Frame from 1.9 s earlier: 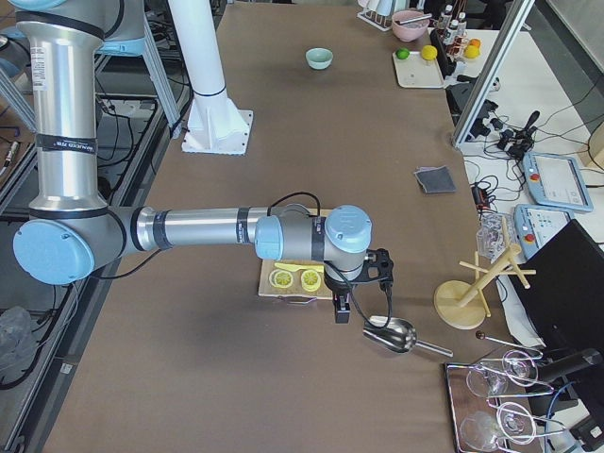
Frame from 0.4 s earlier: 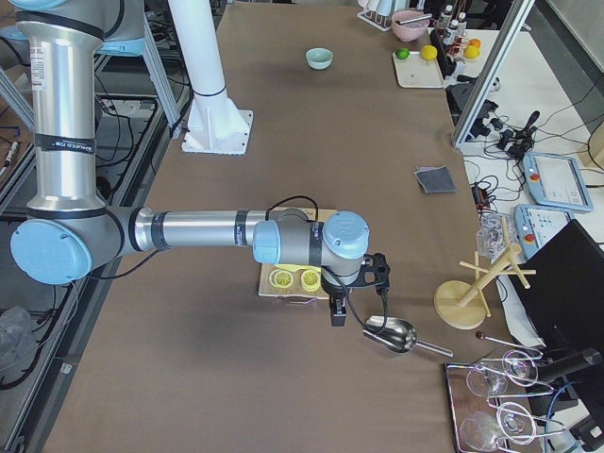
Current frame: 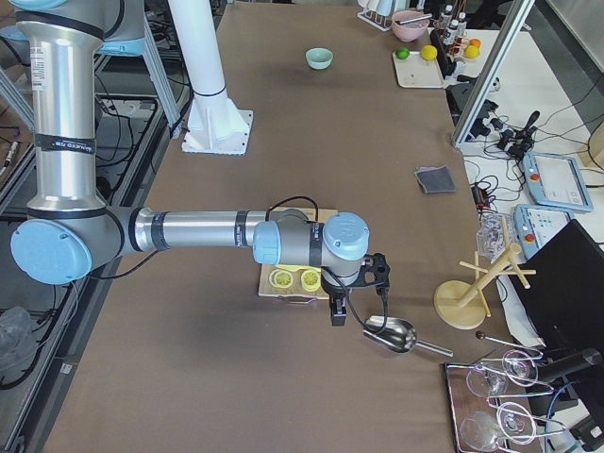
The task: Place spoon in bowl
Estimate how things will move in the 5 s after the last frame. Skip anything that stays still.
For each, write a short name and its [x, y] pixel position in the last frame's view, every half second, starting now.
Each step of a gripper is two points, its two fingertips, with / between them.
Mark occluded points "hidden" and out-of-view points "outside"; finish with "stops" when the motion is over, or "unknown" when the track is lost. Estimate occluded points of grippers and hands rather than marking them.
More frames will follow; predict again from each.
pale green bowl: [319, 59] [319, 59] [319, 59] [319, 59] [319, 59] [319, 59] [319, 59] [321, 61] [324, 63] [325, 70] [320, 92]
robot's left gripper: outside outside outside [347, 3]/[345, 9] [341, 26]/[338, 33] [331, 41]/[326, 47] [325, 47]/[321, 53] [323, 51]/[320, 55] [322, 54]/[321, 54] [326, 65]/[326, 66] [318, 97]/[318, 98]
robot's right gripper: [332, 284]/[335, 318] [332, 284]/[335, 317] [331, 283]/[333, 316] [330, 271]/[333, 304] [332, 264]/[336, 296] [333, 261]/[339, 293] [333, 261]/[339, 292] [333, 260]/[339, 292] [336, 248]/[340, 279] [340, 215]/[342, 242] [332, 210]/[332, 234]

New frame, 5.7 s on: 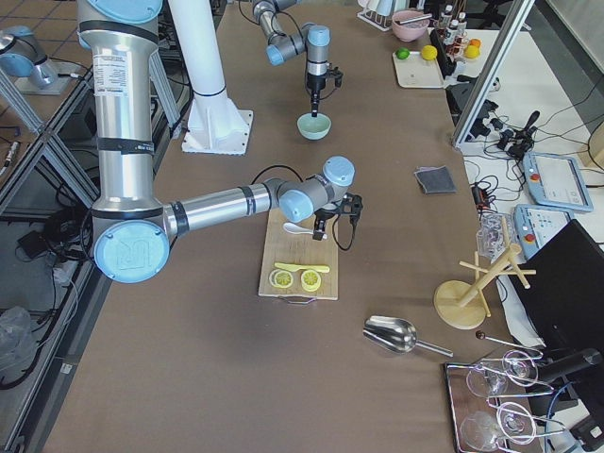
white spoon: [303, 230] [303, 230] [303, 230] [303, 230] [306, 215] [313, 182] [321, 148] [322, 130] [317, 132] hidden hidden
robot's left gripper: [313, 118]/[313, 118] [311, 119]/[311, 120] [311, 120]/[311, 120] [311, 120]/[311, 121] [312, 115]/[311, 124] [310, 101]/[308, 110] [312, 73]/[307, 82] [316, 63]/[310, 72] [316, 62]/[311, 71] [319, 56]/[314, 65] [326, 30]/[320, 37]
robot's right gripper: [319, 215]/[315, 236] [314, 219]/[310, 239] [312, 221]/[309, 239] [310, 225]/[308, 238] [309, 229]/[308, 233] [324, 199]/[324, 203] [336, 148]/[335, 152] [329, 125]/[327, 128] [329, 126]/[325, 136] [335, 140]/[327, 159] [339, 197]/[336, 219]

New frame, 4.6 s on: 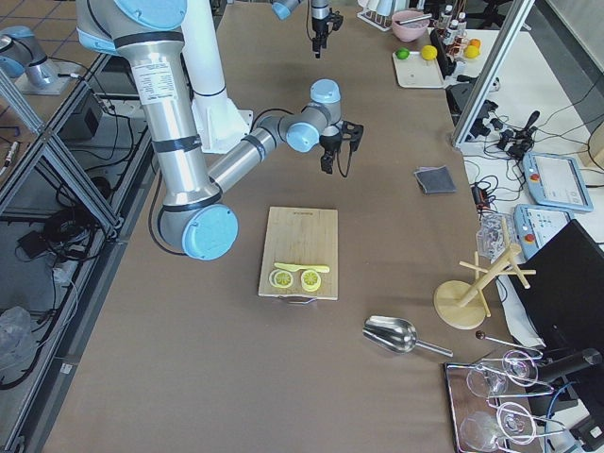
robot's left gripper: [322, 50]/[316, 59] [327, 20]/[321, 27] [328, 9]/[323, 14] [328, 3]/[323, 11] [327, 0]/[323, 9] [327, 1]/[322, 11] [329, 1]/[324, 11] [329, 2]/[324, 11] [332, 2]/[327, 11] [331, 3]/[326, 12] outside/[326, 7]
robot's right gripper: [337, 154]/[330, 173] [338, 218]/[337, 242] [337, 269]/[340, 300] [336, 272]/[340, 303] [328, 277]/[332, 309] [325, 280]/[329, 312] [326, 279]/[331, 311] [324, 283]/[327, 315] [322, 288]/[324, 321] [329, 284]/[332, 316] [331, 282]/[335, 314]

